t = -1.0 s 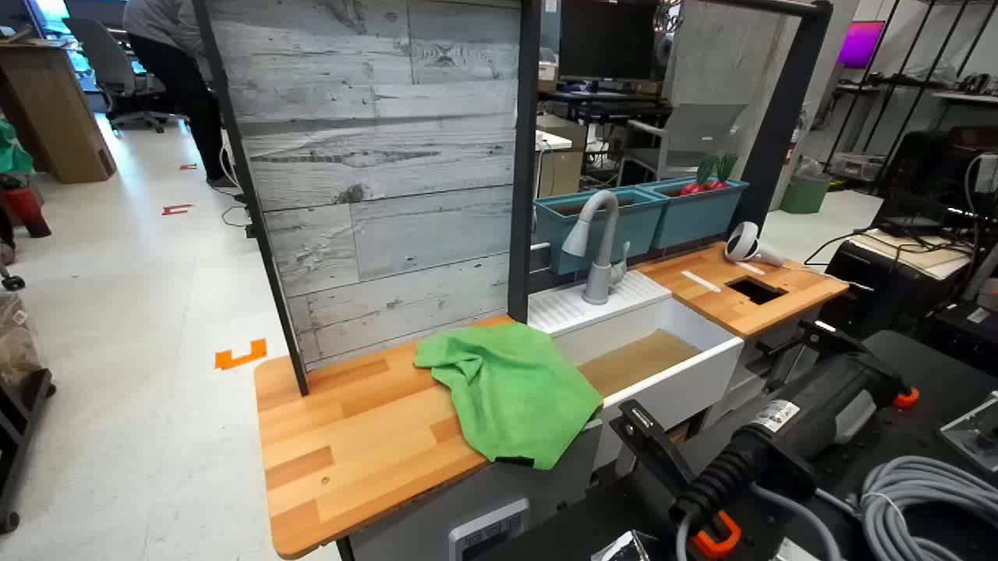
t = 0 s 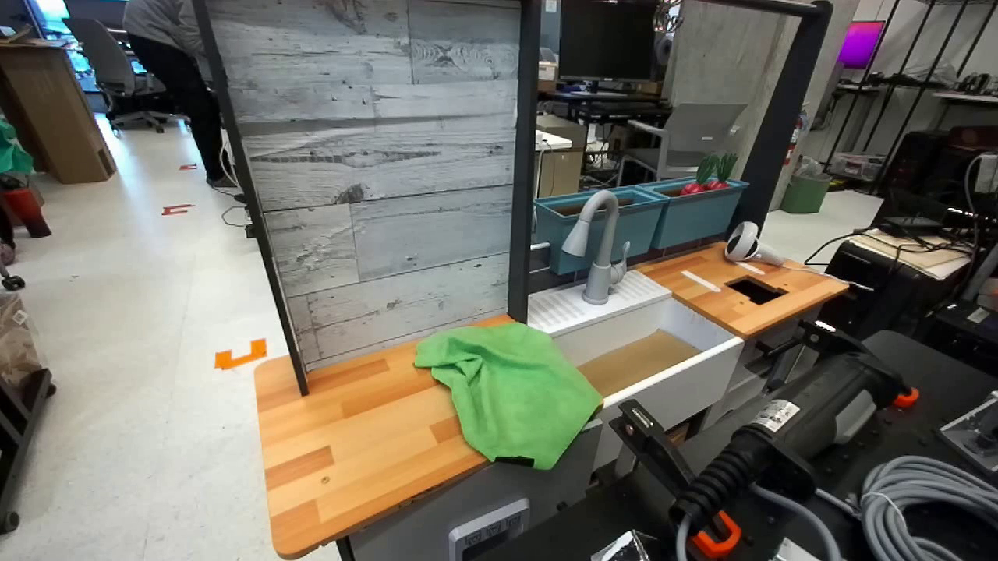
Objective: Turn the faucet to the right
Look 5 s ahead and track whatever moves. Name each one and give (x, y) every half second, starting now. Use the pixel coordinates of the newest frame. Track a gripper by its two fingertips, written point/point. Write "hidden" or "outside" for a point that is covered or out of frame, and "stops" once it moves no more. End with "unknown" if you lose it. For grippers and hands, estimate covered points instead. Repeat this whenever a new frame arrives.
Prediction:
gray toy faucet: (594, 243) (594, 243) (594, 243) (594, 243) (594, 243) (594, 243) (596, 244) (601, 245) (606, 246) (614, 246) (618, 246)
gripper: outside (878, 44)/outside (742, 41)/outside (695, 102)/(635, 59) (661, 162)/(612, 128) (631, 204)/(585, 173) (613, 217)/(581, 198) (605, 218)/(592, 211) (624, 218)/(610, 213) (636, 215)/(622, 214) (643, 215)/(629, 215)

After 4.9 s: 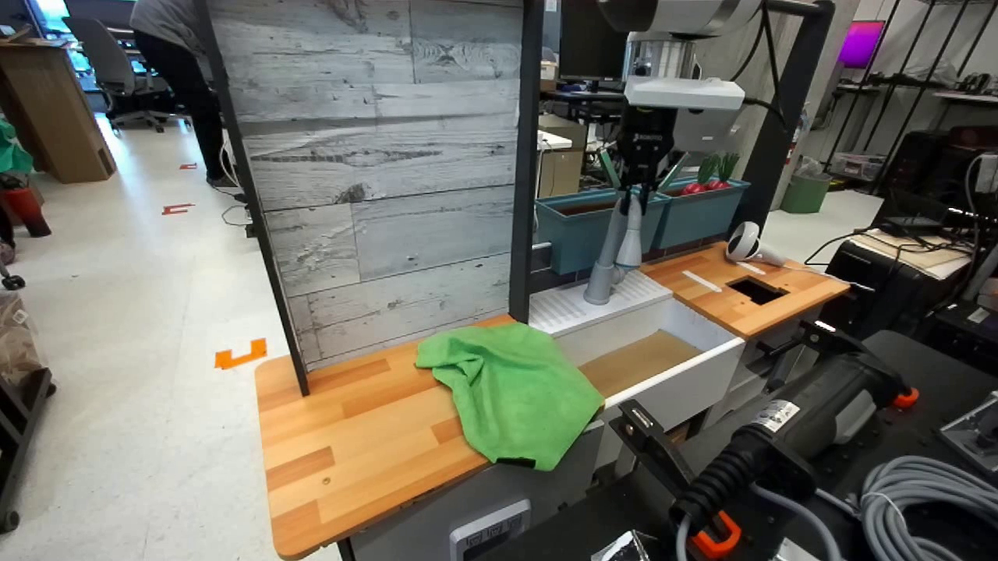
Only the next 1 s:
gripper: (642, 215)/(628, 215) (648, 214)/(635, 215) (702, 178)/(664, 182)

